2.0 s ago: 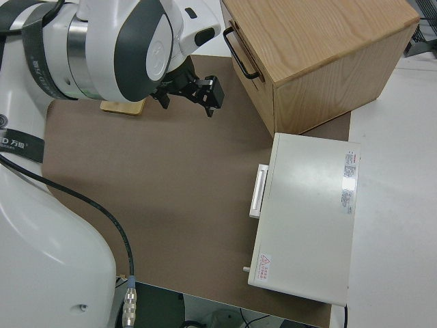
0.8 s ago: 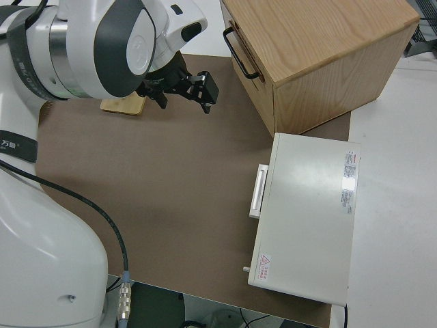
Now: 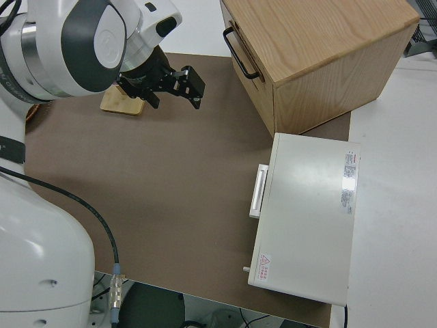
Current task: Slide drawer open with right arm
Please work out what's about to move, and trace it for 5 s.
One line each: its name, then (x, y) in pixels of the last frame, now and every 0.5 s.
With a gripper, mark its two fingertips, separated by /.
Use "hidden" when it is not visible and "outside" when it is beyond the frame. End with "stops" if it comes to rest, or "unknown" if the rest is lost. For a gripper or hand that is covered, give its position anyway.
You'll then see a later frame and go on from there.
robot's right gripper: (198, 106)/(160, 106) (181, 98)/(152, 104) (189, 87)/(166, 99) (189, 85)/(168, 100) (185, 85)/(168, 102) (190, 80)/(176, 100) (196, 77)/(185, 99) (198, 74)/(190, 97) (200, 70)/(194, 94) (203, 65)/(199, 90) (204, 64)/(203, 88)

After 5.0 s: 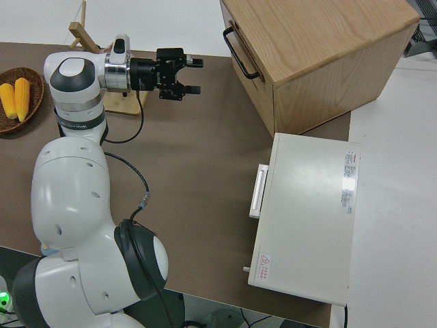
robot's right gripper: (204, 64)/(203, 88) (202, 61)/(202, 86) (203, 51)/(203, 76) (210, 41)/(210, 67) (217, 36)/(220, 63) (228, 36)/(230, 62) (240, 32)/(242, 58) (234, 37)/(236, 54) (235, 43)/(235, 49) (235, 43)/(235, 49) (224, 48)/(225, 53)

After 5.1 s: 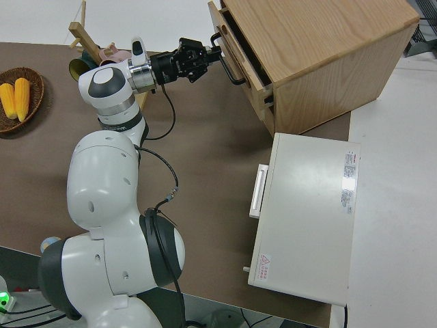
wooden drawer with black handle: (242, 60) (233, 66) (224, 70) (217, 74) (209, 77) (205, 80) stops
small green tissue pack: hidden hidden (234, 78) (219, 86) (203, 94) (194, 98) stops
robot's right gripper: (221, 49)/(222, 54) (204, 58)/(205, 63) (176, 71)/(177, 76) (161, 78)/(163, 83) (148, 86)/(149, 91) (140, 90)/(141, 95) (136, 83)/(141, 100) (129, 79)/(137, 104) (116, 83)/(125, 109) (107, 92)/(111, 118) (110, 87)/(104, 114)

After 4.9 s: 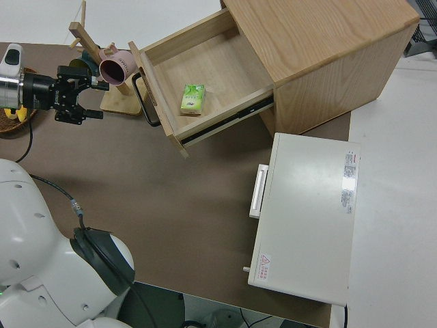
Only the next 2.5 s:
robot's right gripper: (108, 90)/(103, 117) (135, 83)/(114, 105) (185, 88)/(150, 102) (221, 105)/(179, 107) (227, 107)/(185, 105) (218, 106)/(177, 103)

